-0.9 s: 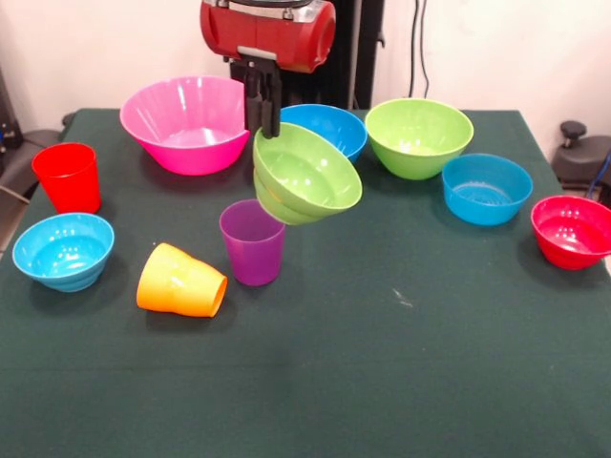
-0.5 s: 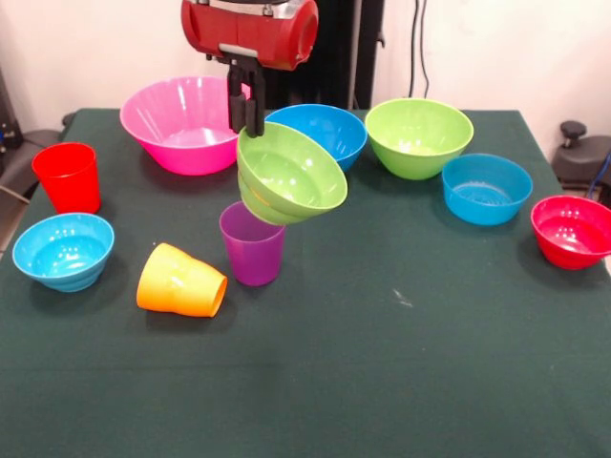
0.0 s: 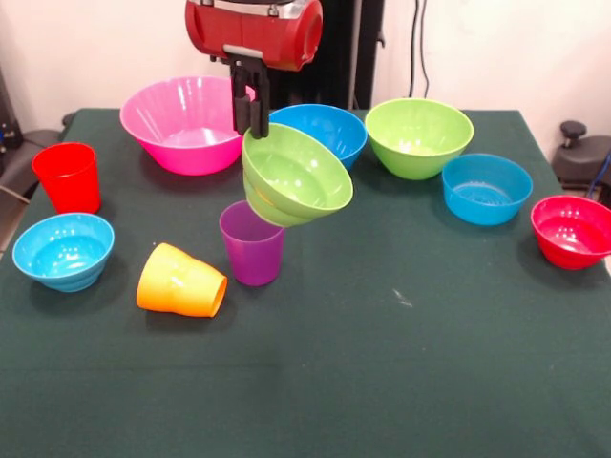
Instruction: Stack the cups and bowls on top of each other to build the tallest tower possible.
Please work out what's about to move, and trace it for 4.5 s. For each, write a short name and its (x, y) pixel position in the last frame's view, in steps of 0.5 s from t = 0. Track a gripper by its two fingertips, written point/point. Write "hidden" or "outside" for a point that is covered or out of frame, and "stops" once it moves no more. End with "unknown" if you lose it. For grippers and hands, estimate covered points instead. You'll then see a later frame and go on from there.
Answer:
green ribbed bowl: (294, 175) (292, 177) (292, 177) (278, 177) (271, 177) (272, 177) (279, 186) (275, 200) (262, 204) (266, 200)
gripper: (252, 136)/(252, 136) (252, 137)/(252, 137) (252, 137)/(252, 137) (234, 137)/(234, 137) (227, 136)/(227, 136) (230, 137)/(230, 137) (237, 148)/(237, 148) (238, 166)/(238, 166) (223, 172)/(223, 172) (227, 166)/(227, 166)

